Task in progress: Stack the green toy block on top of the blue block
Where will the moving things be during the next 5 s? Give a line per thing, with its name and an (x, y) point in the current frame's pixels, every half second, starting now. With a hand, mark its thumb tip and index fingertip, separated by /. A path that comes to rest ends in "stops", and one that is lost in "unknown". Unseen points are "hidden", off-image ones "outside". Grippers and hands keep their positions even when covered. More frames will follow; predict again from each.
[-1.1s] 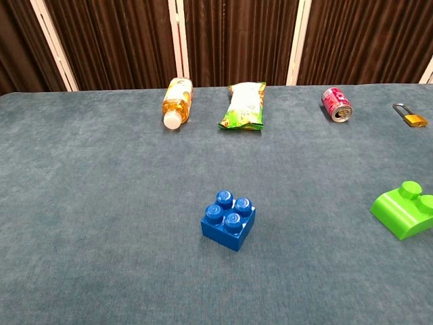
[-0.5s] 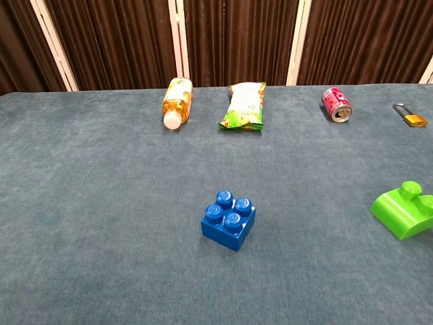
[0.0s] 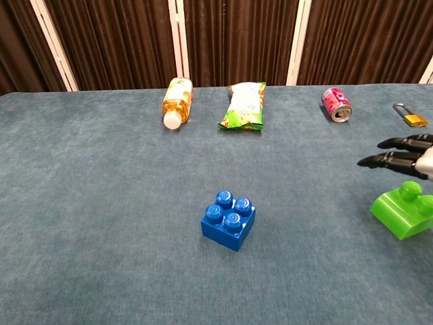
green toy block: (407, 210) (398, 202) (384, 190) (324, 190) (245, 204) (219, 200) (219, 200) (225, 203) (235, 206) (238, 207) (240, 207)
blue toy block: (228, 221) (228, 221) (228, 221) (228, 221) (228, 221) (228, 221) (228, 222) (228, 222) (234, 223) (236, 223) (238, 223)
white robot hand with black fingers: (432, 200)/(358, 163) (421, 206)/(356, 172) (402, 206)/(351, 172) (343, 208)/(292, 180) (266, 217)/(211, 199) (239, 212)/(188, 198) (238, 213)/(188, 198) (244, 217)/(194, 203) (254, 220)/(205, 207) (257, 221)/(208, 207) (267, 210)/(212, 192)

